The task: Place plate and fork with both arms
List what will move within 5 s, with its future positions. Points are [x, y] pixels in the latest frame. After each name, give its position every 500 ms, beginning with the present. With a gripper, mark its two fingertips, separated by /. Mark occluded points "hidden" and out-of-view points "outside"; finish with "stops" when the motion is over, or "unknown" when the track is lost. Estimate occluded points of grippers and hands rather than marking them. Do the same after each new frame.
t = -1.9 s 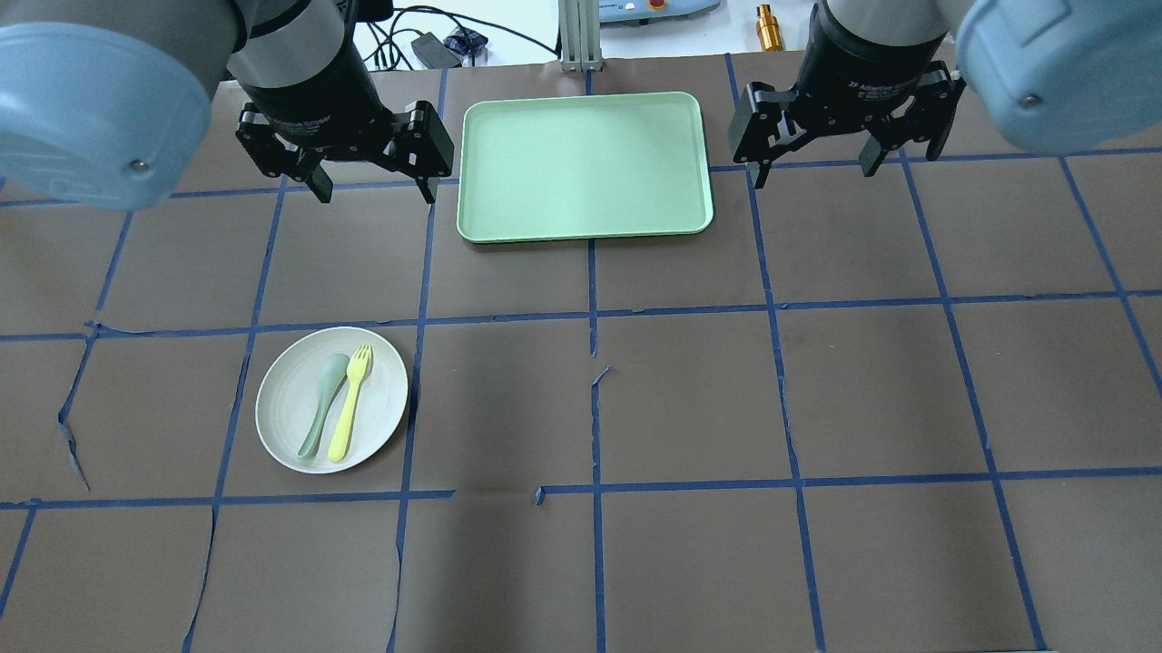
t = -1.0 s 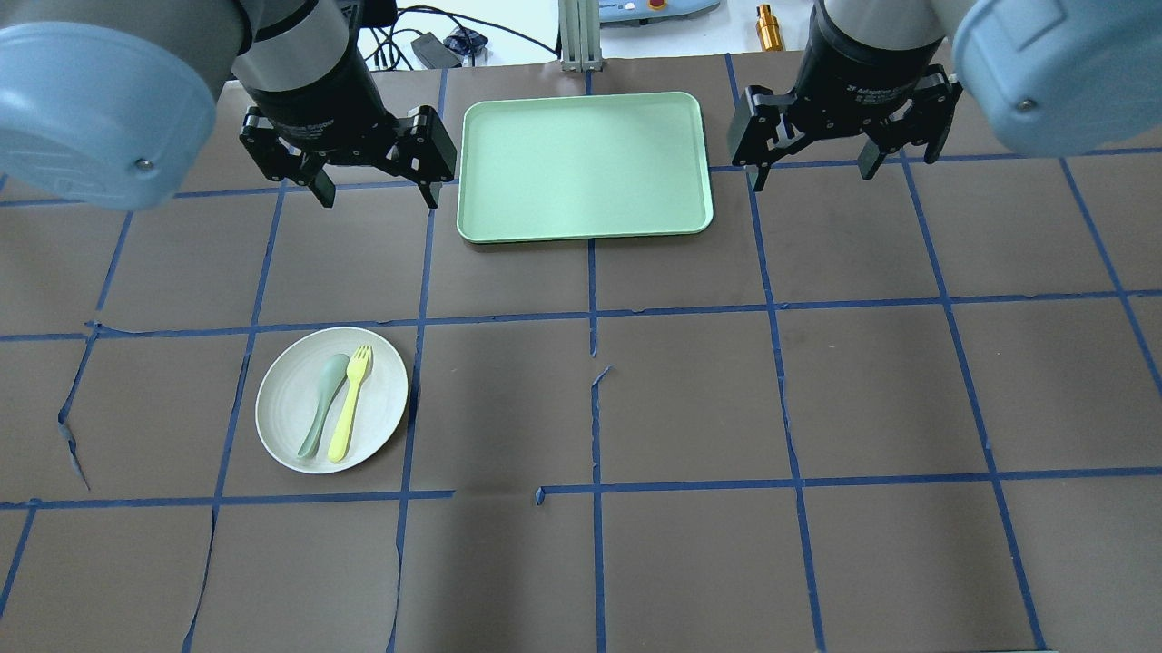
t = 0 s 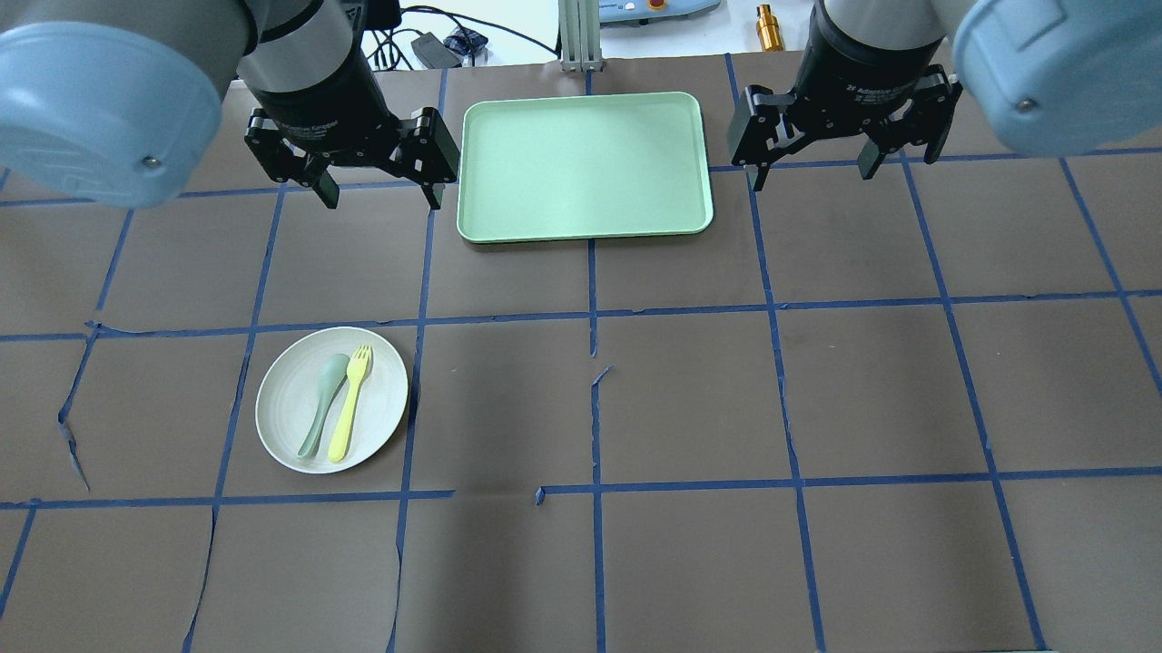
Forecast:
robot's left gripper: [339, 201]/[433, 200] [290, 207]/[380, 208] [196, 288]/[272, 291] [180, 341]/[249, 347] [213, 378]/[269, 383] [237, 396]/[270, 397] [248, 399]/[268, 399] [252, 399]/[269, 399] [257, 398]/[262, 398] [256, 396]/[260, 396] [264, 383]/[268, 383]

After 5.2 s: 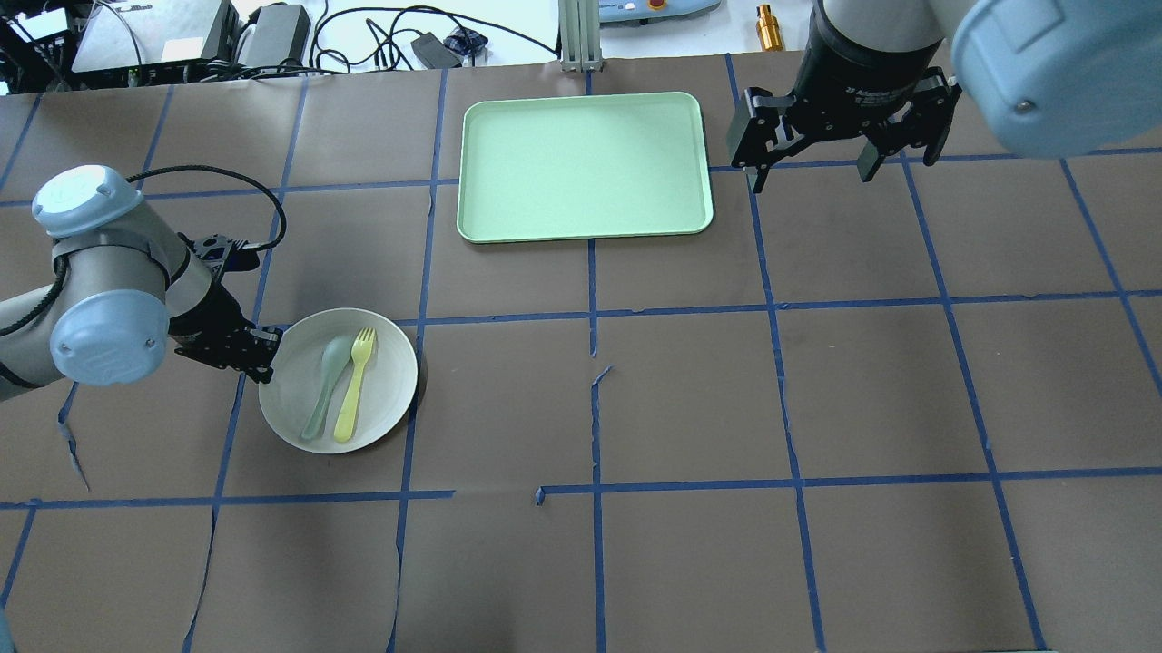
white round plate: [338, 379] [350, 328] [378, 275] [450, 204] [511, 160] [552, 150] [571, 155] [585, 161] stops
yellow plastic fork: [354, 385] [367, 332] [396, 281] [465, 211] [524, 166] [563, 156] [582, 160] [596, 167] stops
pale green spoon: [327, 385] [342, 332] [371, 283] [442, 213] [500, 171] [541, 159] [561, 164] [576, 170] stops
robot's left gripper: [265, 371]/[268, 371] [270, 329]/[272, 329] [304, 279]/[306, 279] [379, 211]/[382, 210] [442, 171]/[444, 170] [488, 161]/[490, 160] [514, 169]/[516, 168] [521, 170]/[524, 168] [497, 163]/[533, 150] [414, 198]/[472, 188] [327, 226]/[406, 222]

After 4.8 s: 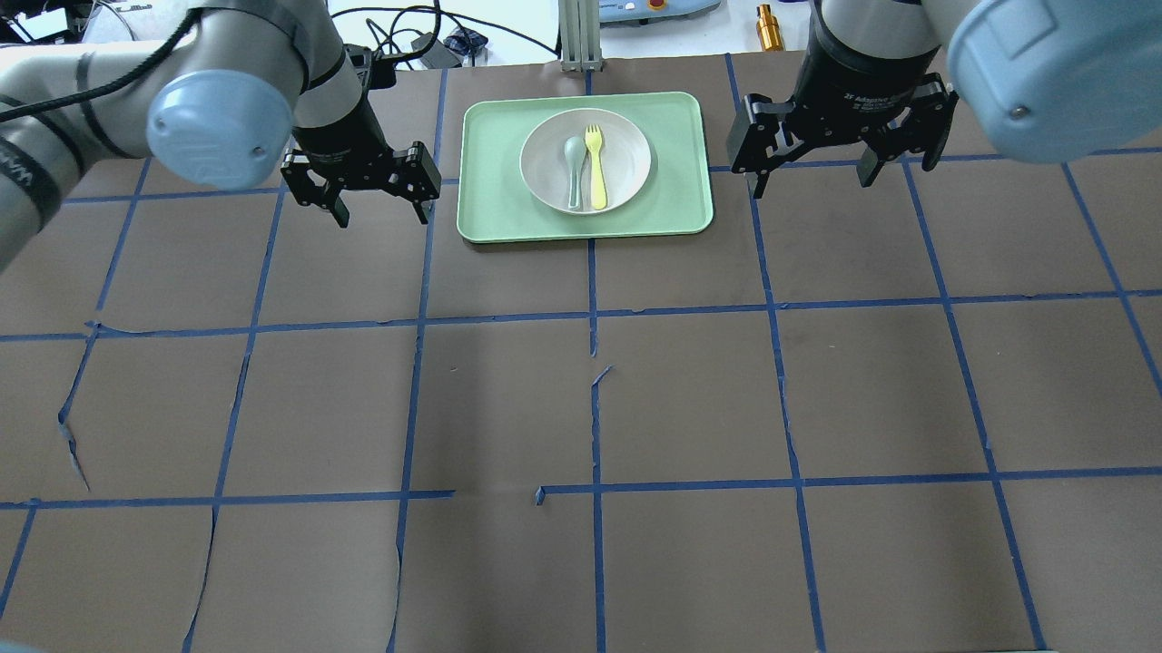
robot's left gripper: [352, 222]/[424, 217] [300, 216]/[387, 212] [291, 212]/[382, 205] [287, 208]/[380, 200] [286, 210]/[379, 203] [288, 215]/[380, 208] stops
robot's right gripper: [763, 186]/[862, 176] [763, 187]/[862, 177] [764, 188]/[863, 178] [759, 183]/[856, 173] [713, 153]/[793, 143] [647, 131]/[714, 125] [605, 144]/[666, 143] [598, 156]/[657, 157] [593, 158]/[650, 162] [597, 162]/[636, 165] [597, 170]/[628, 172]

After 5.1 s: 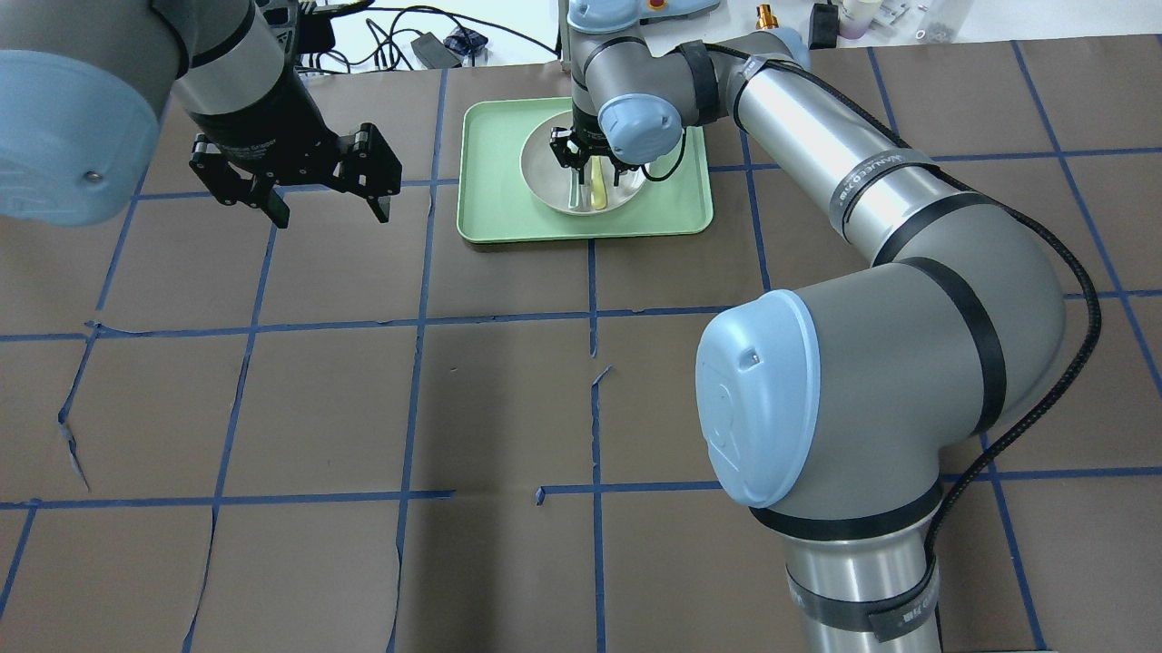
yellow plastic fork: [596, 167] [596, 166] [596, 166] [596, 165] [620, 152] [679, 148] [679, 161] stops
robot's right gripper: [596, 171]/[627, 173] [597, 177]/[621, 178] [602, 180]/[617, 181] [602, 173]/[616, 174] [632, 159]/[646, 159] [683, 157]/[697, 155] [684, 170]/[698, 170] [679, 173]/[701, 172] [671, 163]/[730, 158] [711, 159]/[784, 150] [774, 172]/[864, 162]

